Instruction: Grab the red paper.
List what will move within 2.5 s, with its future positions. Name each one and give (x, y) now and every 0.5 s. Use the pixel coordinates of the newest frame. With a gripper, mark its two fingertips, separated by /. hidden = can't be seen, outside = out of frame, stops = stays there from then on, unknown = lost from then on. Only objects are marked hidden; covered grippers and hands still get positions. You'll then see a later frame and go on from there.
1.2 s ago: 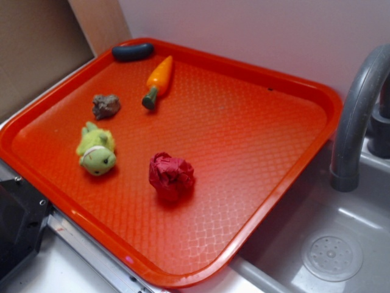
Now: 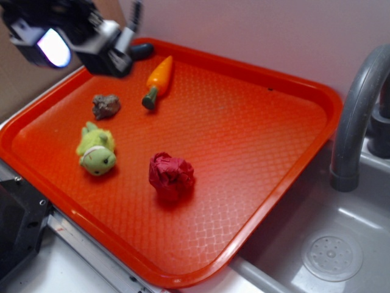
crumpled red paper: (171, 175) (171, 175) (171, 175) (169, 175) (166, 175) (163, 174)
black robot gripper: (55, 63)/(105, 73) (100, 118)/(149, 132) (129, 146)/(176, 164) (145, 158)/(186, 179) (154, 169)/(188, 193) (161, 173)/(180, 186)

